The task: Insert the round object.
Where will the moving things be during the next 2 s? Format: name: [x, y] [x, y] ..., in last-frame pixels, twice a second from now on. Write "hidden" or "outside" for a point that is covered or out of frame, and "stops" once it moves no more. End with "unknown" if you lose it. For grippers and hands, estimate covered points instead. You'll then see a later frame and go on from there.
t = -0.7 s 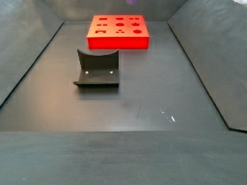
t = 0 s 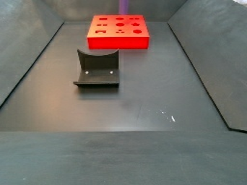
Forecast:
purple round peg: [123, 7] [119, 10] [120, 11] [121, 12] [120, 14]

